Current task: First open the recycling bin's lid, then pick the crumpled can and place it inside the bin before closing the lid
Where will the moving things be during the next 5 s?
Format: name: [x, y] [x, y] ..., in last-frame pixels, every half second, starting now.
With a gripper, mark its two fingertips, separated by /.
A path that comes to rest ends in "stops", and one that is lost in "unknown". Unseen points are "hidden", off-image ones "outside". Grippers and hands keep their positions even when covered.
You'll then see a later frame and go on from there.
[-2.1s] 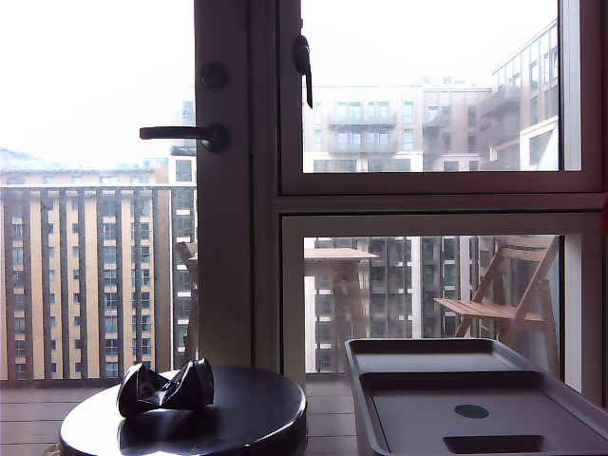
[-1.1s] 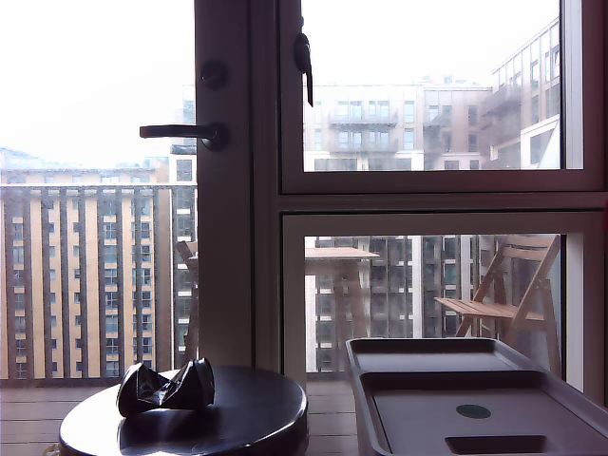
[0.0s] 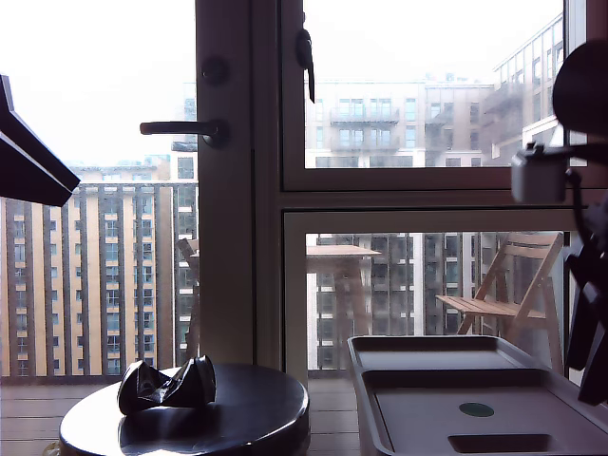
grey recycling bin lid: [483, 414] [483, 414] [483, 414] [483, 414] [483, 414] [480, 374] [478, 334] [473, 299] [471, 294] stops
left gripper: [67, 201]/[77, 183] [65, 203]/[75, 185] [62, 207]/[73, 189] [60, 210]/[70, 191] [59, 210]/[69, 191] [59, 210]/[70, 191] [60, 210]/[70, 191] [70, 250]/[79, 228] [97, 351]/[102, 319] [121, 410]/[117, 362] [157, 402]/[152, 358]
right gripper: [587, 402]/[575, 368] [538, 406]/[524, 375] [533, 454]/[514, 428] [521, 454]/[503, 440] [512, 454]/[505, 450] [500, 394]/[494, 386] [487, 333]/[482, 322] [477, 278]/[474, 265] [476, 269]/[472, 256] stops

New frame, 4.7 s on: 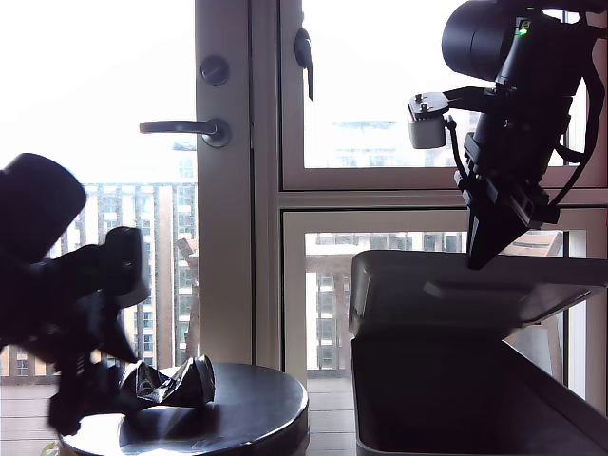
crumpled black can: [166, 387] [166, 387] [166, 387] [167, 382] [164, 381] [170, 372] [221, 349] [314, 340] [386, 351] hidden hidden
left gripper: [143, 406]/[135, 360] [167, 399]/[163, 356] [168, 410]/[170, 369] [165, 403]/[168, 363] [159, 399]/[166, 365] [158, 391]/[166, 361] [209, 368]/[213, 338] [303, 362]/[305, 329] [368, 375]/[370, 341] [356, 381]/[356, 347] [345, 387]/[343, 353]

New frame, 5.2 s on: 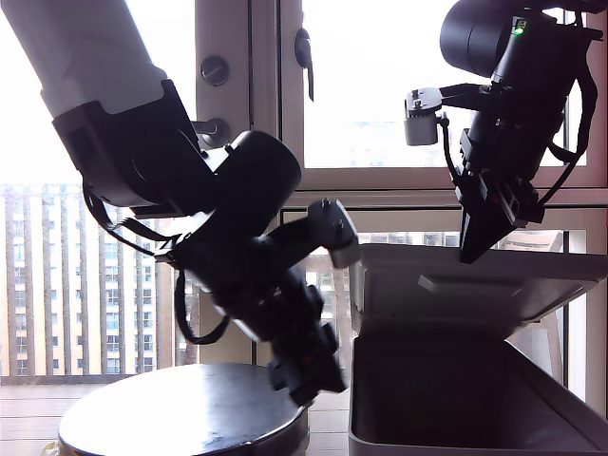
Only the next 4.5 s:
grey recycling bin lid: [470, 291] [470, 295] [472, 316] [475, 372] [475, 399] [471, 413] stops
left gripper: [340, 390]/[337, 355] [240, 301]/[244, 284] [219, 197]/[223, 191] [204, 198]/[209, 192] [198, 205]/[203, 199] [170, 191]/[175, 185] [125, 158]/[131, 152] [67, 157]/[71, 152] [0, 152]/[3, 147] outside
right gripper: [466, 262]/[463, 250] [469, 271]/[465, 259] [473, 305]/[469, 293] [480, 383]/[475, 370] [483, 411]/[479, 401] [485, 387]/[481, 383] [489, 272]/[485, 268] [534, 135]/[530, 131] [586, 114]/[581, 108] outside

